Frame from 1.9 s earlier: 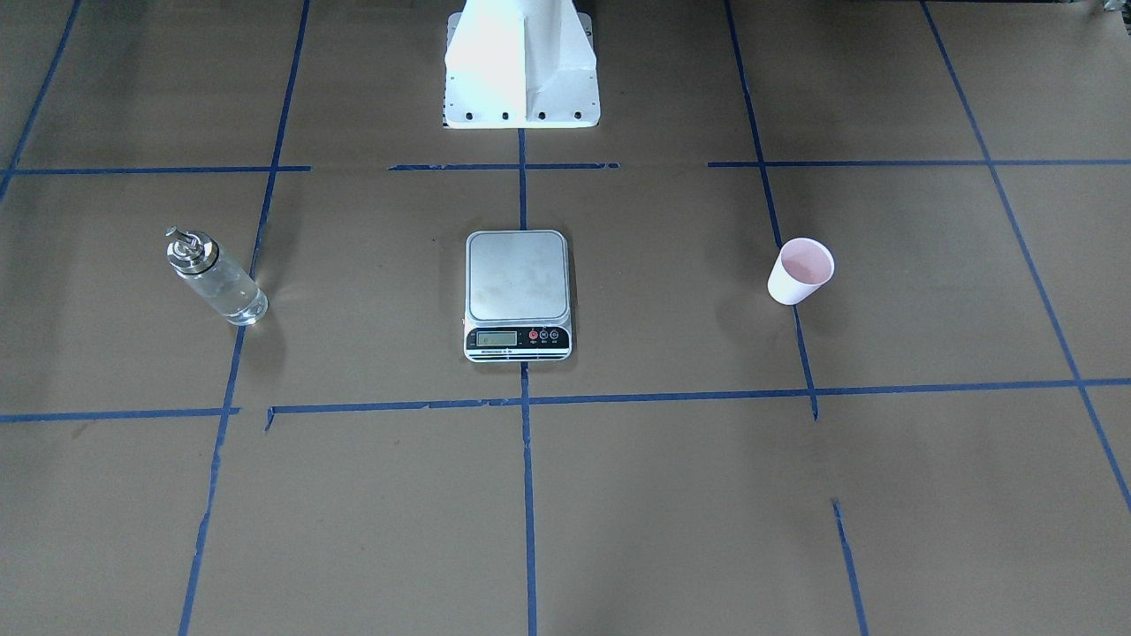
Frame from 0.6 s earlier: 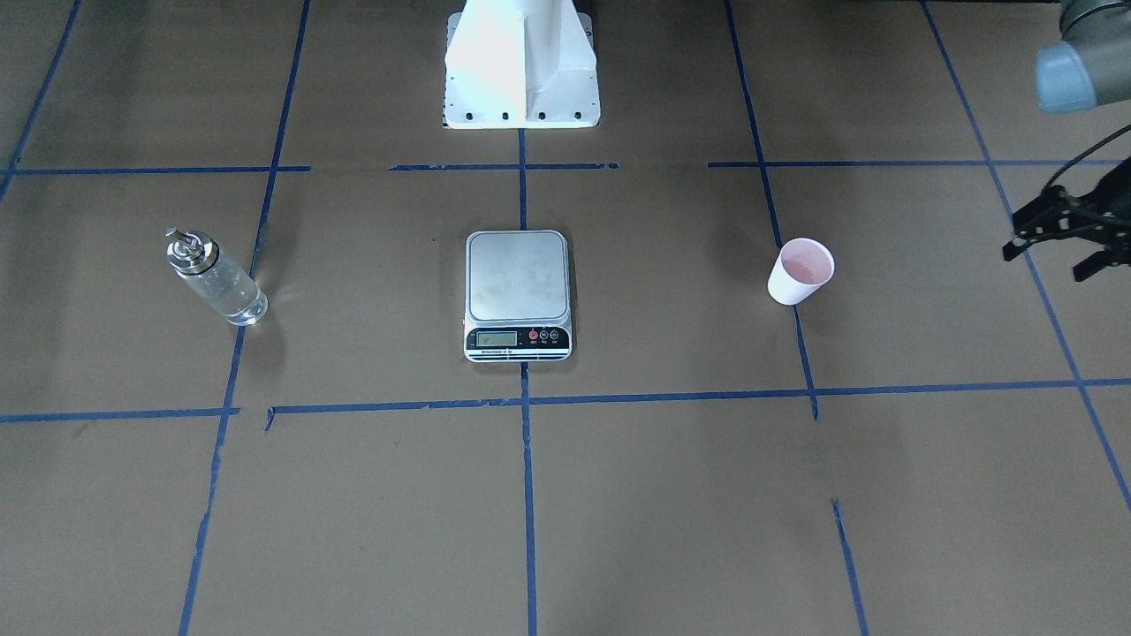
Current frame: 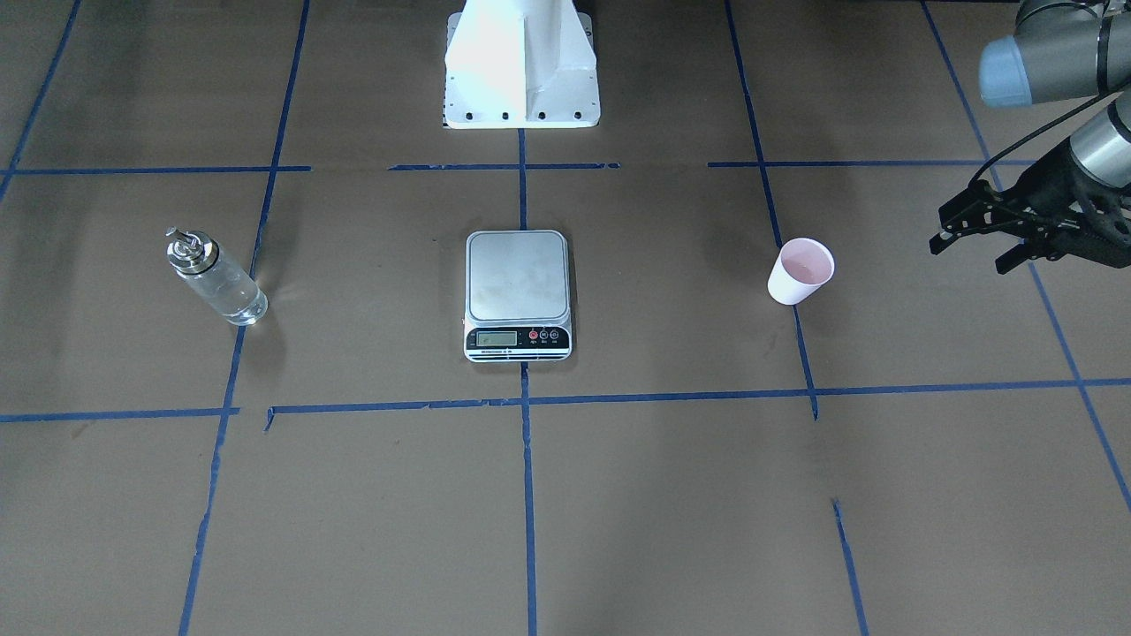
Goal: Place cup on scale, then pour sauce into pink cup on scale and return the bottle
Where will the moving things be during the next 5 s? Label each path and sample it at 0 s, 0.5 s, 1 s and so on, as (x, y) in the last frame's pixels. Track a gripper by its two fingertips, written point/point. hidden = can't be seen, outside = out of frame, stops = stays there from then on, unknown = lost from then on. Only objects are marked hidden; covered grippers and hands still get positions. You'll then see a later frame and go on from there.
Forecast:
pink cup: (801, 270) (801, 270) (801, 270) (801, 270) (799, 271) (797, 272) (698, 268) (582, 264) (539, 261) (513, 258) (514, 260)
robot's left gripper: (994, 269)/(933, 250) (932, 268)/(874, 256) (889, 275)/(832, 268) (866, 272)/(810, 265) (849, 272)/(802, 265) (821, 272)/(815, 271) (761, 293)/(759, 293) (603, 257)/(601, 258) (554, 244)/(551, 244) (539, 249)/(537, 249) (545, 248)/(523, 247)

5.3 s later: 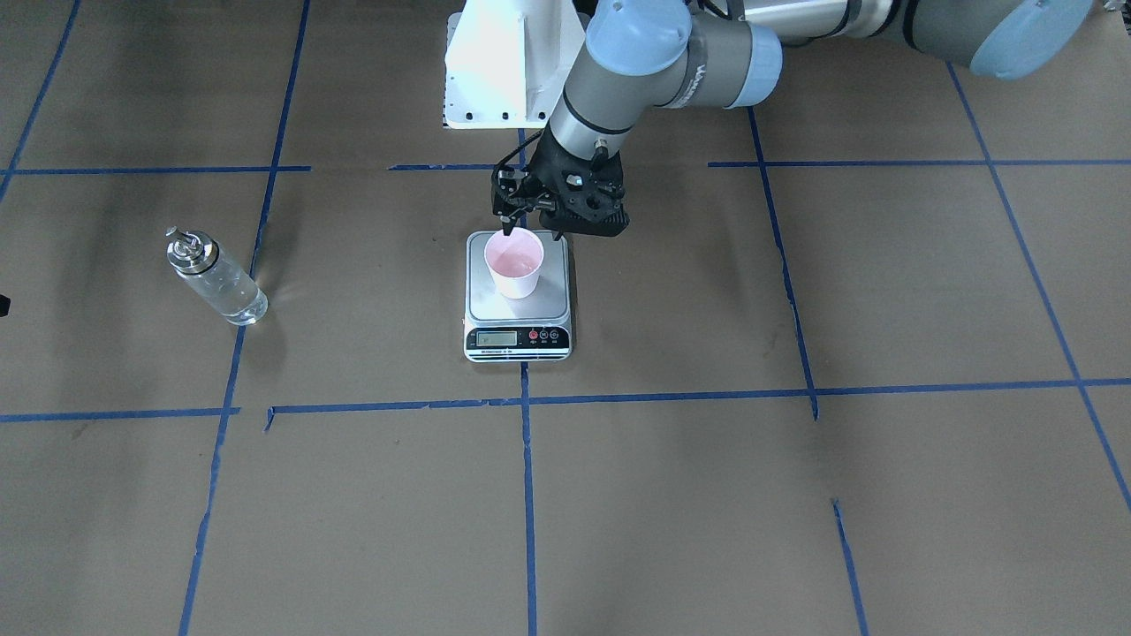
robot's left gripper: (551, 234)/(508, 229) (588, 223)/(535, 213) (610, 223)/(557, 213) (624, 219)/(571, 209) (630, 218)/(576, 207) (630, 211)/(575, 199) (641, 216)/(585, 204) (656, 225)/(600, 213) stops
robot's right gripper: (9, 310)/outside (102, 274)/(31, 292) (203, 207)/(132, 223) (255, 186)/(184, 193) (221, 188)/(153, 193) (233, 203)/(165, 209) (261, 212)/(194, 217) (265, 226)/(200, 230) (263, 238)/(197, 240) (255, 247)/(189, 248) (250, 260)/(183, 260)

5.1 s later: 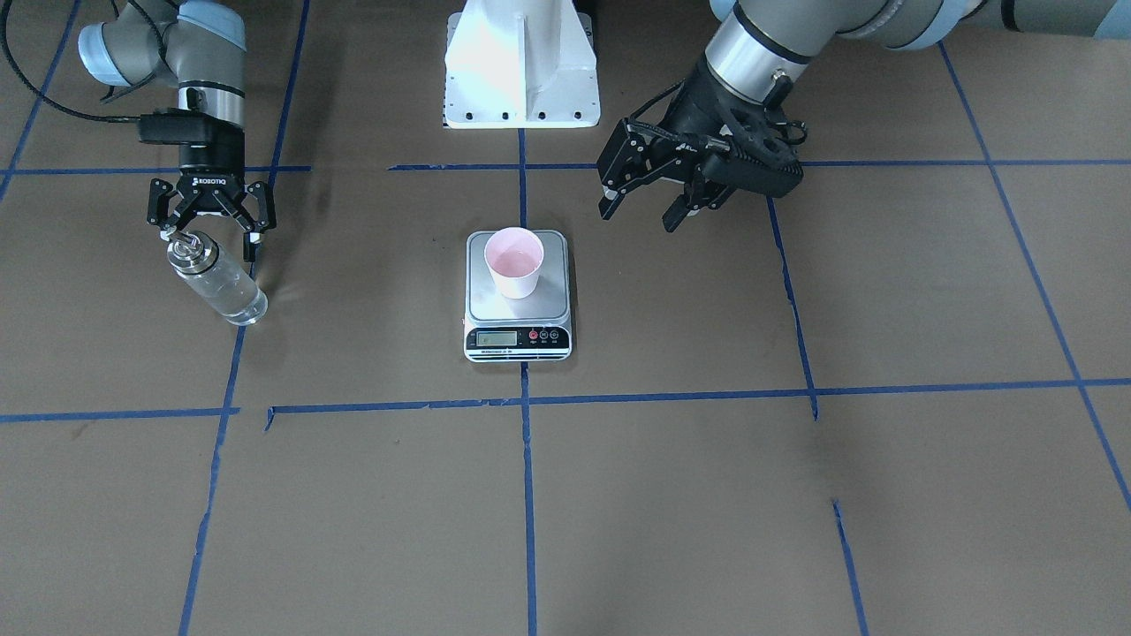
clear glass bottle with metal spout: (217, 279) (217, 279) (217, 279) (215, 279) (211, 279) (229, 281) (275, 284) (322, 287) (348, 289) (369, 289) (383, 285)
robot's left gripper: (663, 225)/(605, 212) (663, 225)/(605, 211) (663, 224)/(605, 211) (663, 223)/(604, 210) (663, 223)/(604, 210) (667, 220)/(608, 206) (695, 227)/(632, 213) (758, 241)/(689, 225) (842, 259)/(772, 242) (852, 260)/(782, 242) (845, 252)/(776, 232)
robot's right gripper: (249, 263)/(182, 262) (257, 278)/(191, 277) (261, 290)/(196, 292) (268, 298)/(204, 300) (252, 307)/(204, 309) (257, 307)/(204, 310) (305, 314)/(251, 316) (342, 318)/(292, 318) (356, 321)/(318, 316) (368, 317)/(339, 312) (384, 310)/(364, 303)

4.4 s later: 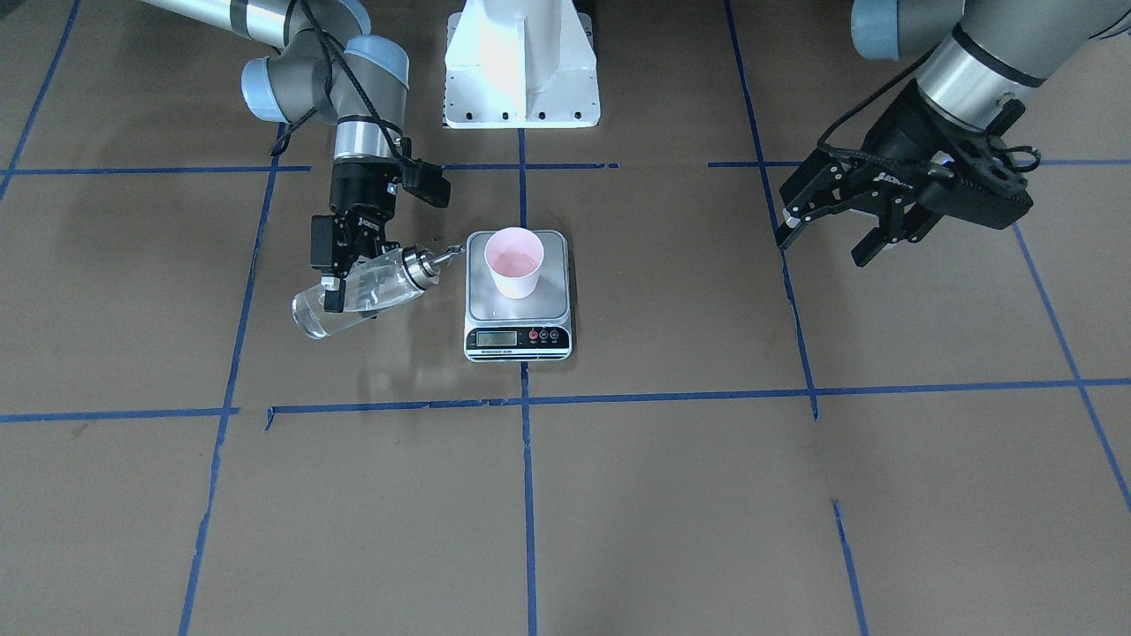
clear glass bottle with metal spout: (368, 290) (381, 286) (394, 281) (401, 278) (401, 276) (401, 274) (399, 274) (395, 269) (391, 264) (375, 263) (293, 283)
robot's right gripper: (367, 318)/(337, 314) (382, 310)/(362, 303) (385, 309)/(373, 299) (386, 306)/(380, 294) (380, 304)/(380, 291) (382, 302)/(385, 288) (381, 302)/(382, 288) (392, 298)/(374, 285) (420, 293)/(377, 289) (406, 292)/(357, 296) (304, 318)/(256, 320)

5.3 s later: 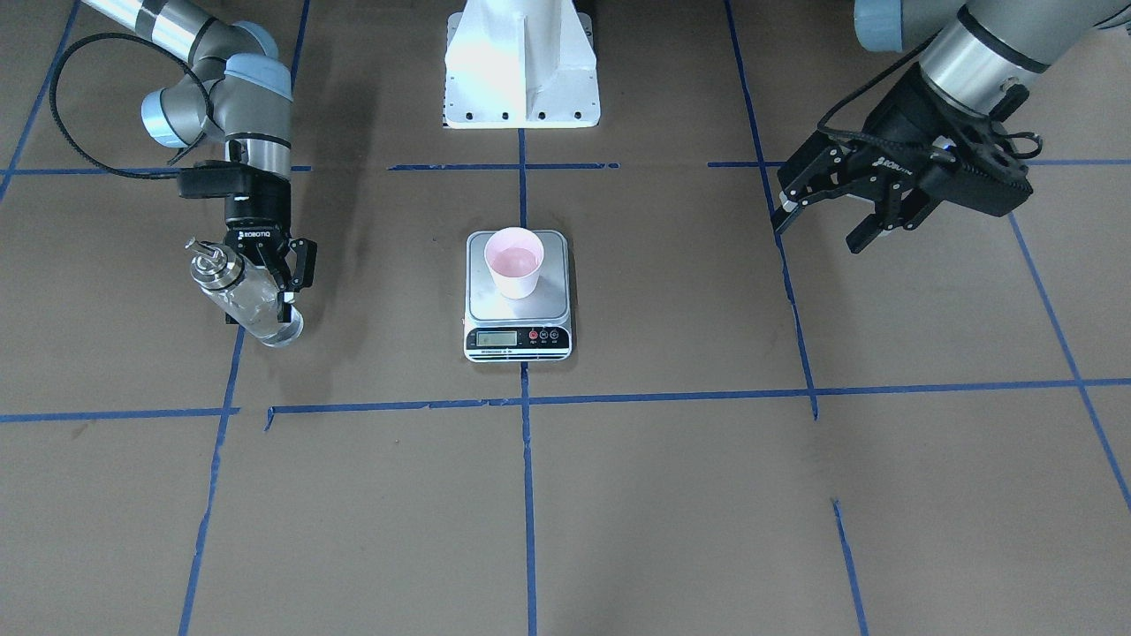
robot's left gripper: (847, 247)/(777, 227) (852, 241)/(781, 220) (852, 238)/(781, 217) (852, 238)/(781, 217) (852, 238)/(781, 217) (852, 239)/(782, 218) (852, 238)/(782, 217) (860, 240)/(791, 220) (910, 257)/(840, 237) (993, 271)/(918, 248) outside/(1057, 254)
robot's right gripper: (283, 323)/(238, 324) (274, 331)/(230, 331) (266, 333)/(222, 332) (265, 333)/(220, 332) (274, 328)/(210, 325) (275, 305)/(211, 305) (263, 265)/(198, 268) (196, 233)/(130, 238) (165, 233)/(98, 241) (94, 255)/(22, 267) outside

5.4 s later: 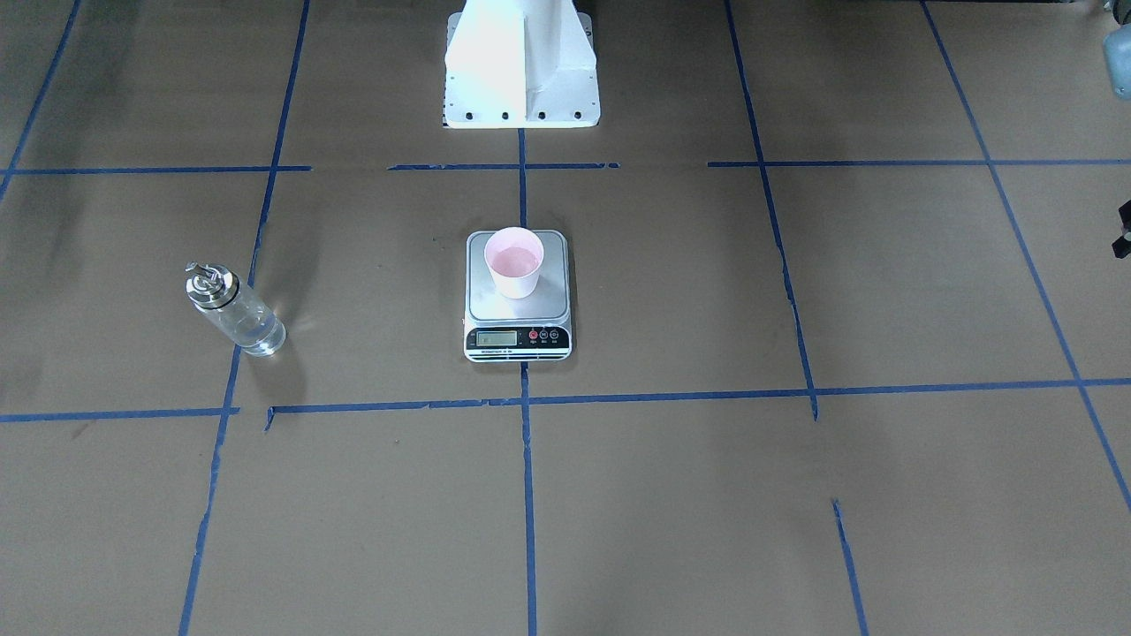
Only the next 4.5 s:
robot's left gripper: outside/(1118, 254) outside outside/(1129, 250) outside outside outside outside outside outside outside

